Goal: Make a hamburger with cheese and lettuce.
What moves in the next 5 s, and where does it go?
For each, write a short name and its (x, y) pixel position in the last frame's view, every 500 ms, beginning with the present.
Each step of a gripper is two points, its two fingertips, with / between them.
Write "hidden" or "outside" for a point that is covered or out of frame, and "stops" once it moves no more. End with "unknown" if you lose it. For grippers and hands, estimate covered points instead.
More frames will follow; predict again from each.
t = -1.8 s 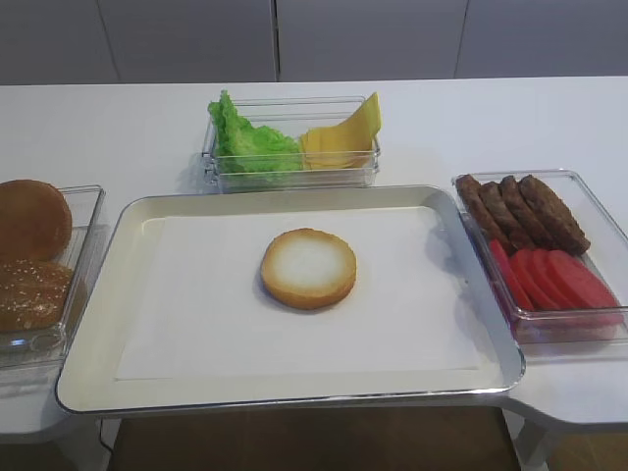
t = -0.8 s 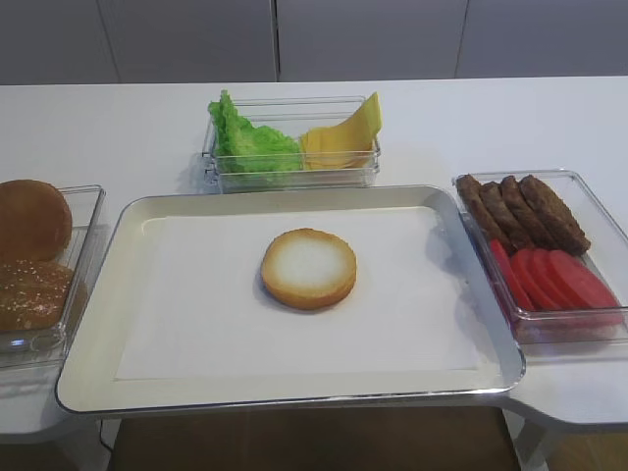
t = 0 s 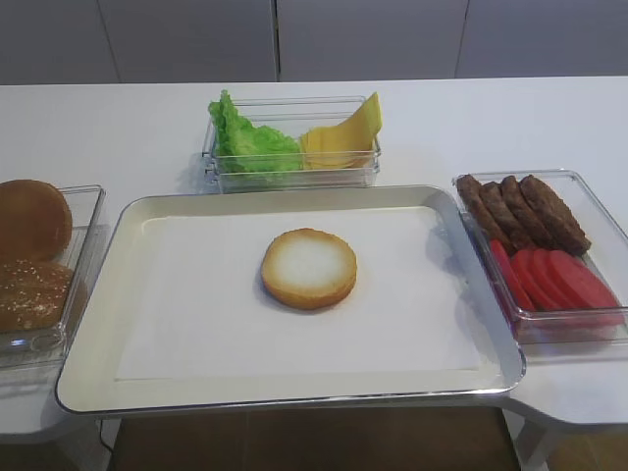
robot's right gripper: outside outside outside (465, 93)/(529, 98) (318, 58)/(370, 63) (259, 32)/(307, 47) outside/(258, 10) (197, 39)/(243, 44) (216, 39)/(261, 38) (213, 62)/(249, 61) (213, 74)/(249, 73)

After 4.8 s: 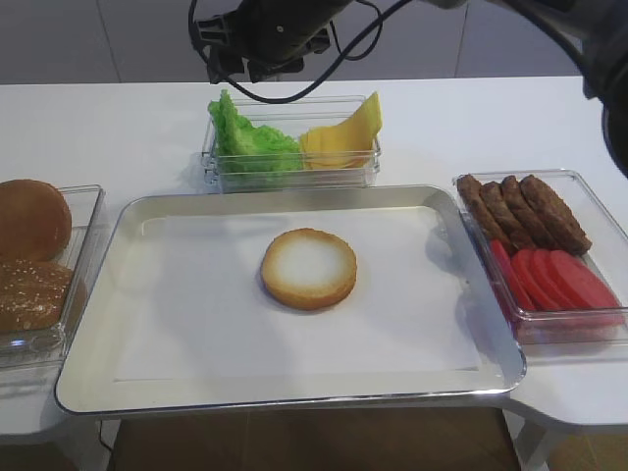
robot's right gripper: (213, 74)/(249, 73) (213, 76)/(249, 76) (214, 80)/(249, 79) (216, 98)/(250, 96) (219, 99)/(249, 97) (220, 106)/(246, 105) (224, 106)/(240, 105) (232, 107)/(238, 107) (229, 91)/(235, 90) (232, 94)/(235, 94) (224, 91)/(241, 91)

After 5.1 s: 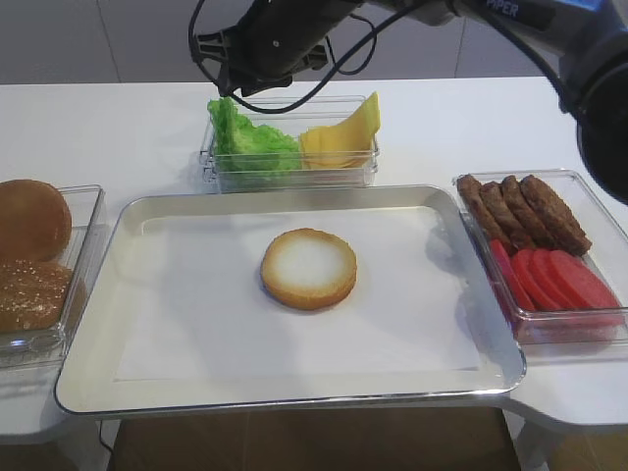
green lettuce leaf: (256, 140) (256, 140) (256, 140) (256, 140) (256, 140) (257, 140) (262, 136) (257, 125) (252, 110) (270, 90) (290, 88)
robot's right gripper: (221, 89)/(241, 89) (217, 90)/(239, 91) (221, 105)/(242, 106) (223, 105)/(241, 105) (230, 105)/(234, 105) (231, 110)/(235, 110) (241, 93)/(245, 94) (242, 90)/(246, 91) (247, 59)/(251, 59) (266, 37)/(270, 37) (284, 34)/(288, 34)

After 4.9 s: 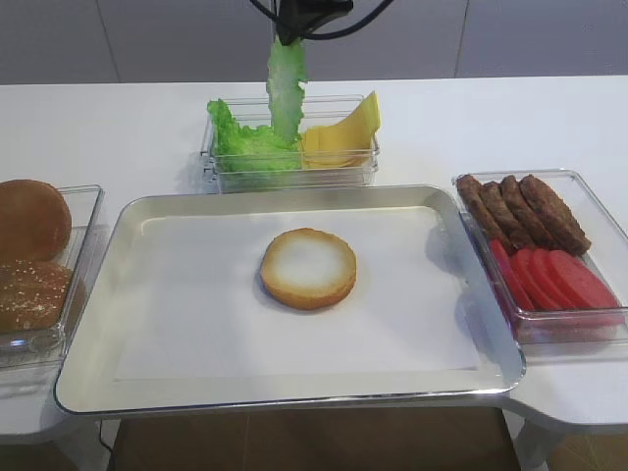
green lettuce leaf: (286, 90) (311, 77) (343, 79) (381, 94) (386, 166) (372, 192) (359, 203) (354, 207) (348, 206) (345, 206) (343, 206)
robot's right gripper: (281, 36)/(285, 36) (301, 29)/(305, 29) outside (364, 27)/(368, 26) (375, 122)/(379, 121) (345, 133)/(349, 133) (344, 150)/(348, 149) (340, 158)/(344, 157) (332, 159)/(336, 159) (328, 160)/(332, 159) (327, 161)/(331, 160)

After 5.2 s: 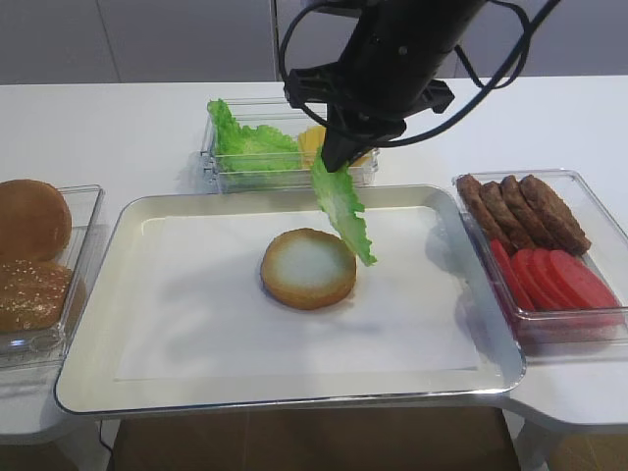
green lettuce leaf: (341, 206) (343, 206) (345, 206) (354, 194) (363, 182) (361, 183) (353, 193) (346, 203) (369, 192) stops
robot's right gripper: (326, 161)/(330, 161) (328, 161)/(332, 161) (343, 161)/(347, 160) (355, 133)/(359, 132) (356, 128)/(360, 128) (352, 132)/(356, 132) (347, 145)/(351, 145) (354, 159)/(358, 159) (363, 144)/(367, 143) (359, 140)/(363, 139) (358, 144)/(362, 144)

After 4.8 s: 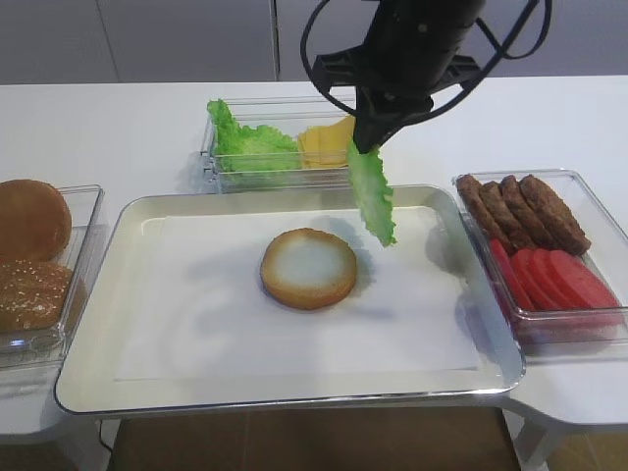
green lettuce leaf: (372, 191) (368, 196) (360, 202) (347, 205) (336, 211) (328, 217) (309, 252) stops
robot's right gripper: (358, 143)/(362, 143) (356, 147)/(360, 147) (350, 151)/(354, 150) (332, 163)/(336, 163) (318, 172)/(322, 172) (308, 178)/(312, 178) (296, 179)/(317, 179) (313, 156)/(356, 149) (389, 84)/(439, 68) (524, 8)/outside outside

